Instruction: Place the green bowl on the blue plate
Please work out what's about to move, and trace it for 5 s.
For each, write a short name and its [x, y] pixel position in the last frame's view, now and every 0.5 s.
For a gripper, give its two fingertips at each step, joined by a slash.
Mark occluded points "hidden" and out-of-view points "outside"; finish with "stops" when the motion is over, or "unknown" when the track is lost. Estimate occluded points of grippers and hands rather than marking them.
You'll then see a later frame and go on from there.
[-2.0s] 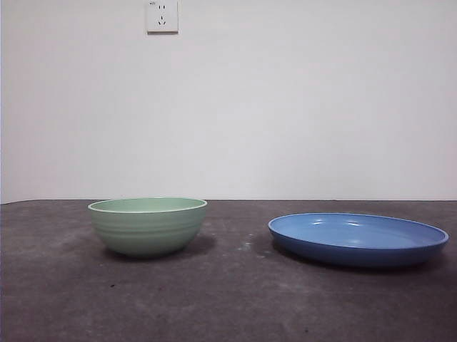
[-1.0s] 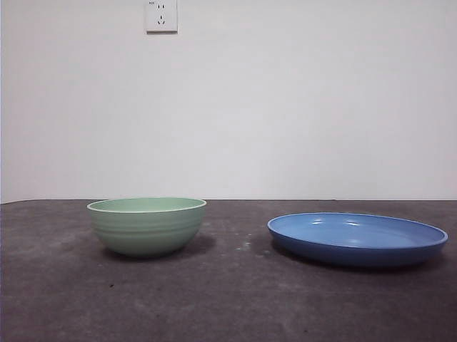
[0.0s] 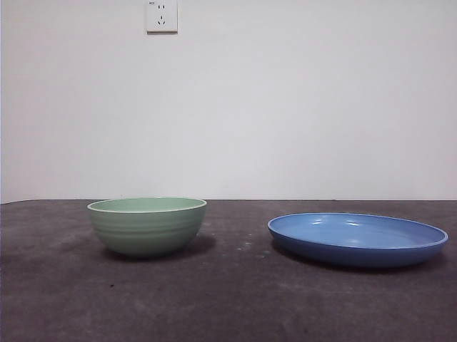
green bowl: [147, 227] [147, 227] [147, 227] [147, 227] [147, 227] [147, 227] [147, 227] [147, 227] [150, 222] [158, 209] [224, 141]
left gripper: outside outside outside [0, 44]/[47, 12] [35, 72]/[86, 41] [64, 138]/[117, 118] [76, 198]/[129, 188] [86, 222]/[122, 215] [98, 214]/[109, 211] [106, 197]/[116, 196] [170, 134]/[180, 133]

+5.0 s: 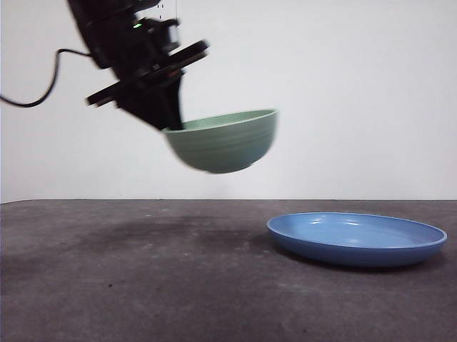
green bowl: [221, 140] [284, 147] [330, 182] [342, 211] [349, 221] stops
left gripper: [168, 134]/[178, 133] [230, 146]/[240, 142] [276, 180]/[285, 178] [287, 207]/[295, 206] [287, 215]/[307, 208] [281, 196]/[307, 190] [236, 96]/[262, 84] [186, 27]/[211, 11] [148, 23]/[171, 3] [125, 10]/[146, 0] [121, 2]/[141, 0]

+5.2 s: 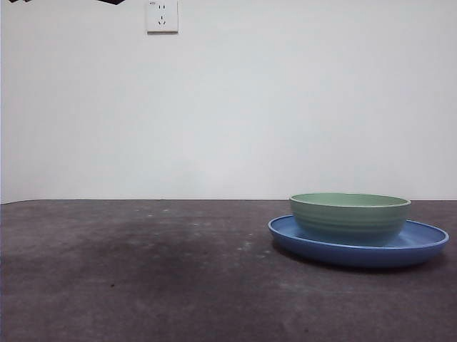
green bowl: [350, 222] [350, 222] [350, 222] [347, 220] [331, 195] [267, 163] [221, 194] [214, 219] stops
blue plate: [358, 240] [358, 240] [358, 240] [356, 239] [339, 214] [270, 182] [224, 214] [219, 238] stops
right gripper: outside [437, 132]/[456, 146] [418, 220]/[451, 231] [414, 235]/[427, 239] [399, 211]/[406, 213] [335, 183]/[341, 186] [292, 212]/[299, 214] [282, 229]/[299, 237] [296, 156]/[322, 171] [335, 54]/[362, 81] [369, 6]/[394, 41]

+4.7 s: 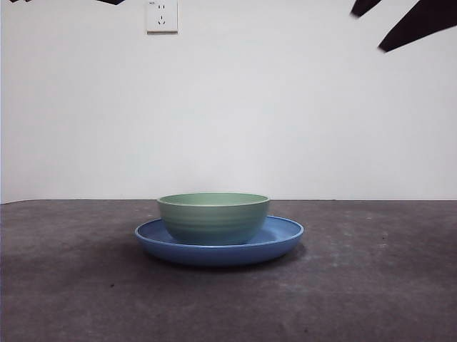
right gripper: [354, 16]/[381, 50] [379, 0]/[403, 36] [387, 11]/[395, 22] [386, 11]/[392, 20] stops

